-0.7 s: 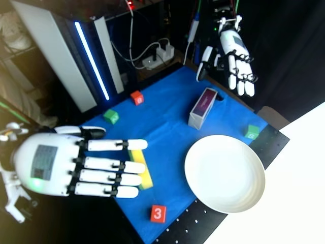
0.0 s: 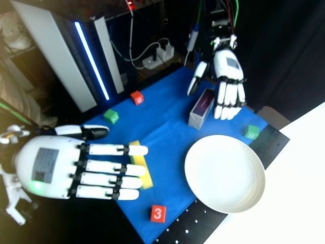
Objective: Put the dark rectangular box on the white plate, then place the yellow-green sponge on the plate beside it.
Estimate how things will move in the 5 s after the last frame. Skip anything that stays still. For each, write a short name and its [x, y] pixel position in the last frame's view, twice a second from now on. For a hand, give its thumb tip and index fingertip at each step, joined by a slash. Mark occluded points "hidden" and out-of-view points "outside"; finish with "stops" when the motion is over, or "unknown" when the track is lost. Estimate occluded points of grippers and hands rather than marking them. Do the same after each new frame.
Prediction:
dark purple rectangular box: [203, 108] [217, 121] [231, 134] [232, 150] [233, 166] stops
yellow-green sponge: [140, 165] [140, 165] [140, 165] [140, 165] [140, 165] [140, 165] [140, 165] [140, 165] [166, 158] [191, 151] [217, 144]
left robot hand: [109, 131]/[148, 150] [111, 133]/[150, 151] [113, 135]/[151, 152] [121, 128]/[162, 142] [128, 121]/[172, 132] [128, 134]/[169, 143] [127, 146]/[165, 154] [127, 158]/[162, 165] [153, 152]/[185, 157] [178, 147]/[208, 149] [204, 141]/[231, 141]
right robot hand: [189, 95]/[217, 118] [207, 109]/[235, 128] [226, 123]/[253, 137] [222, 132]/[256, 158] [219, 141]/[259, 179] [214, 124]/[252, 153] [209, 107]/[246, 126] [204, 90]/[239, 100] [204, 88]/[240, 95] [204, 85]/[240, 90] [204, 82]/[240, 86]

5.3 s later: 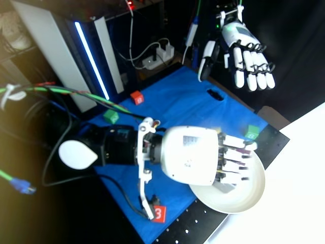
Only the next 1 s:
yellow-green sponge: [213, 154] hidden [206, 158]
left robot hand: [204, 138]/[256, 146] [202, 127]/[268, 131] [164, 118]/[230, 125]
right robot hand: [200, 81]/[239, 87] [199, 81]/[239, 88] [197, 75]/[239, 79]

